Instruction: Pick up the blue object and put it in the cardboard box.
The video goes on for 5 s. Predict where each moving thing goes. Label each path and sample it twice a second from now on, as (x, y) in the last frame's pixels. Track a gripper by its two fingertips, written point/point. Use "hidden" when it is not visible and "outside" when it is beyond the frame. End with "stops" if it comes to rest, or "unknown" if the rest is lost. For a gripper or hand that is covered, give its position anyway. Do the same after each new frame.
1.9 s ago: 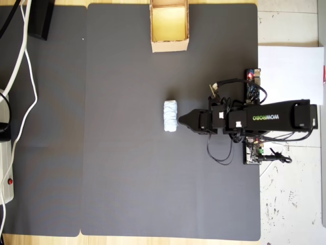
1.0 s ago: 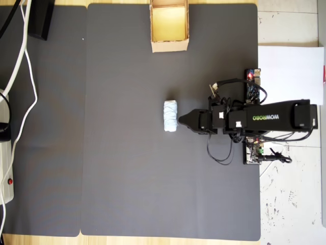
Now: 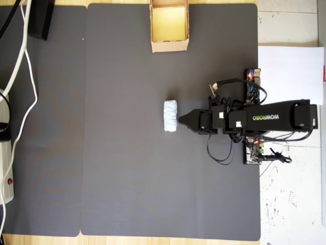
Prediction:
black robot gripper: (179, 120)/(180, 121) (179, 120)/(180, 121) (179, 120)/(180, 121) (179, 118)/(180, 119) (178, 115)/(180, 115) (178, 111)/(179, 112) (176, 117)/(192, 118) (166, 119)/(184, 119) (159, 119)/(177, 119) (158, 119)/(172, 120) (162, 120)/(173, 120)

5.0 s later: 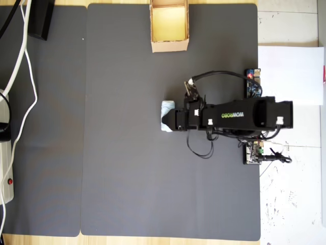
light blue spool of twine: (168, 116) (173, 109) (174, 72) (175, 38) (173, 15) (165, 8) stops
black robot gripper: (162, 120)/(173, 120) (168, 112)/(178, 113) (169, 73)/(178, 78) (170, 36)/(179, 44) (169, 13)/(179, 25) (165, 11)/(178, 30) (162, 60)/(171, 71) (164, 100)/(170, 105) (174, 118)/(176, 118) (178, 120)/(180, 120) (179, 120)/(180, 120)

